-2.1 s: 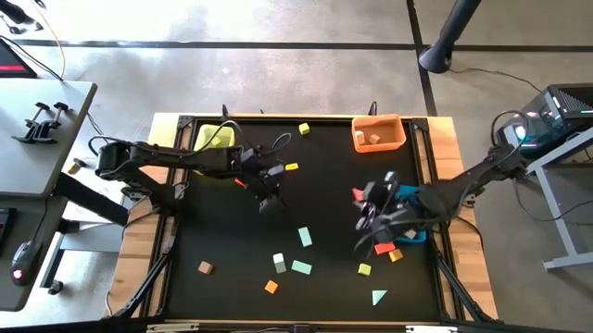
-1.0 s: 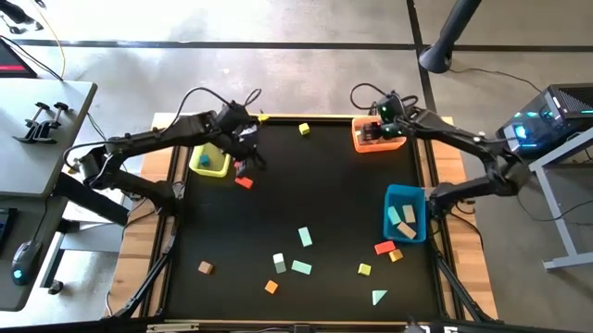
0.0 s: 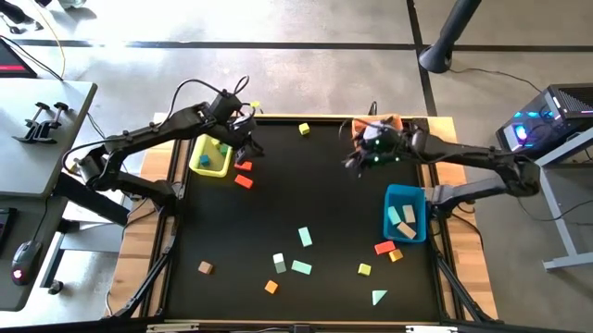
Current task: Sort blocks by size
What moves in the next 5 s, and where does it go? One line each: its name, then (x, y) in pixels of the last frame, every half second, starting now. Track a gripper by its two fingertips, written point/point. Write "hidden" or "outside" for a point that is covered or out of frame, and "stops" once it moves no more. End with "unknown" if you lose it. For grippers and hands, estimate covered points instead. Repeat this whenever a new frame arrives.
yellow cube: (364, 269) (364, 269) (364, 269) (364, 269) (364, 269) hidden hidden hidden hidden (305, 198) (304, 194)
left gripper: (238, 164)/(262, 153) (255, 175)/(275, 166) (257, 185)/(274, 176) (254, 195)/(271, 184) (252, 203)/(269, 191) (252, 203)/(269, 191) (253, 207)/(269, 194) (254, 213)/(269, 199) (264, 215)/(276, 195) (273, 217)/(283, 190) (287, 210)/(292, 185)
right gripper: (348, 169)/(345, 160) (347, 196)/(337, 187) (356, 228)/(346, 217) (367, 261)/(359, 247) (375, 287)/(368, 272) (367, 287)/(357, 270) (367, 281)/(357, 267) (368, 274)/(359, 264) (342, 245)/(337, 234) (315, 215)/(314, 205) (303, 199)/(304, 189)

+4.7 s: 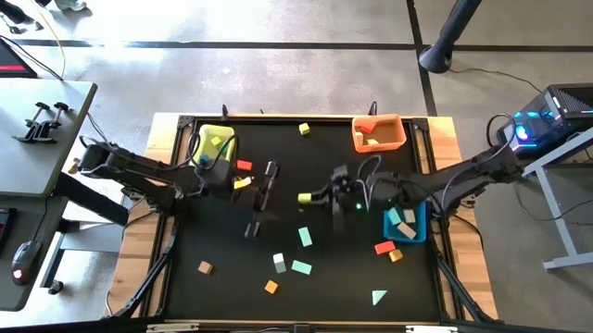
left gripper: (277, 218)/(285, 189) (293, 205)/(296, 182) (300, 198)/(301, 179) (300, 196)/(301, 180) (304, 195)/(304, 182) (275, 183)/(277, 173) (246, 171)/(251, 163) (217, 158)/(224, 154) (215, 161)/(227, 153) (226, 165)/(242, 153) (246, 171)/(263, 158)
right gripper: (305, 203)/(305, 193) (302, 196)/(303, 187) (301, 192)/(302, 183) (301, 191)/(303, 181) (302, 192)/(303, 181) (302, 190)/(302, 180) (302, 187)/(301, 178) (302, 184)/(299, 177) (303, 191)/(301, 183) (303, 187)/(300, 180) (304, 170)/(301, 163)

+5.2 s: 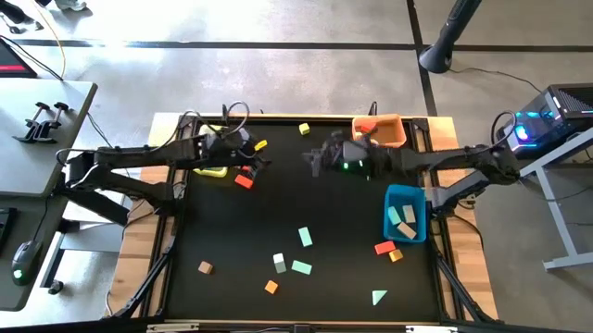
yellow cube: (304, 129) (304, 129) hidden hidden hidden hidden hidden hidden hidden (255, 145) (259, 141)
left gripper: (253, 175)/(270, 162) (250, 163)/(267, 149) (246, 159)/(263, 145) (241, 162)/(257, 147) (236, 164)/(251, 149) (233, 166)/(249, 151) (232, 166)/(246, 151) (236, 164)/(246, 145) (246, 160)/(252, 138) (254, 156)/(257, 132) (257, 152)/(257, 128)
right gripper: (305, 162)/(302, 154) (308, 149)/(301, 140) (309, 142)/(301, 133) (309, 138)/(300, 130) (309, 134)/(299, 127) (300, 144)/(290, 136) (283, 165)/(275, 156) (269, 174)/(263, 165) (261, 161)/(259, 153) (256, 150)/(256, 143) (259, 146)/(259, 138)

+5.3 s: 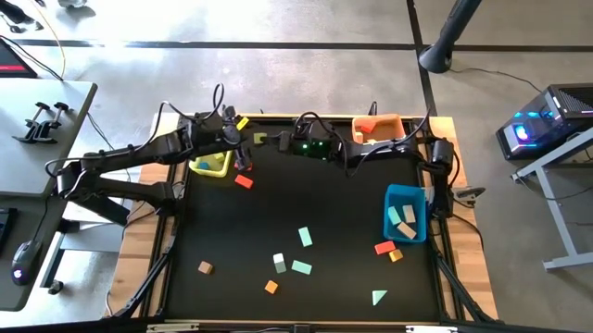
yellow cube: (260, 139) (259, 141) (259, 143) hidden hidden hidden hidden (206, 156) stops
left gripper: (258, 150)/(258, 126) (260, 151)/(260, 130) (260, 150)/(260, 136) (251, 152)/(252, 141) (235, 156)/(239, 147) (219, 159)/(226, 153) (215, 155)/(226, 145) (218, 149)/(234, 134) (222, 156)/(239, 140) stops
right gripper: (260, 143)/(261, 136) (259, 145)/(260, 138) (259, 147)/(260, 139) (261, 147)/(261, 139) (264, 146)/(262, 138) (267, 145)/(264, 137) (285, 153)/(281, 144) (314, 178)/(310, 167) (349, 249)/(338, 237) (364, 262)/(354, 246) (374, 261)/(367, 241)

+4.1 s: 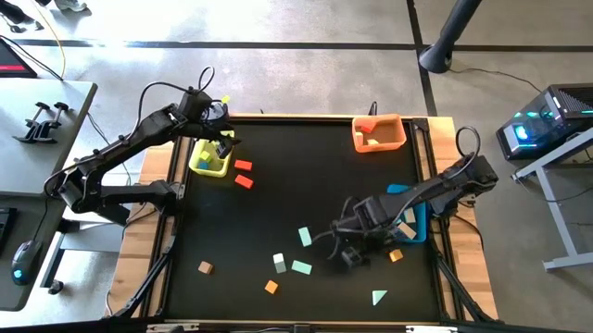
red rectangular block: hidden hidden hidden (385, 247) (385, 247) (371, 247) (373, 226) (381, 224) (389, 227) (394, 228) (394, 228)
left gripper: (222, 157)/(240, 142) (223, 157)/(241, 142) (223, 157)/(241, 142) (224, 157)/(242, 141) (224, 156)/(243, 140) (224, 156)/(243, 140) (224, 156)/(243, 140) (222, 161)/(240, 145) (219, 166)/(237, 151) (215, 175)/(231, 160) (211, 189)/(221, 175)
right gripper: (356, 264)/(344, 251) (366, 262)/(357, 245) (376, 261)/(369, 240) (383, 258)/(378, 238) (385, 254)/(381, 241) (372, 253)/(368, 241) (374, 232)/(370, 221) (362, 214)/(358, 205) (346, 198)/(341, 191) (331, 199)/(324, 192) (316, 224)/(308, 215)

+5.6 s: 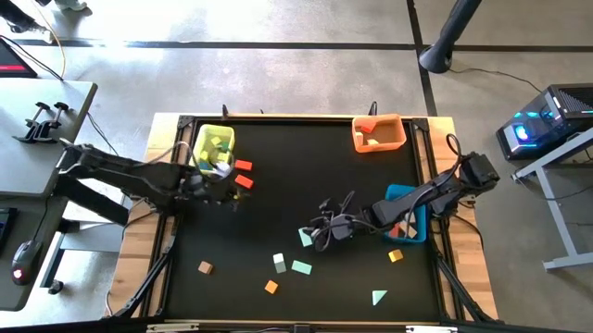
left gripper: (235, 205)/(248, 194) (221, 258)/(235, 248) (210, 261)/(228, 254) (200, 264)/(220, 261) (194, 266)/(215, 265) (196, 267)/(214, 265) (198, 268)/(213, 265) (200, 268)/(213, 263) (202, 262)/(214, 256) stops
right gripper: (312, 240)/(303, 229) (321, 235)/(311, 225) (338, 224)/(331, 209) (356, 212)/(351, 194) (365, 206)/(361, 185) (361, 206)/(356, 186) (357, 207)/(352, 187) stops

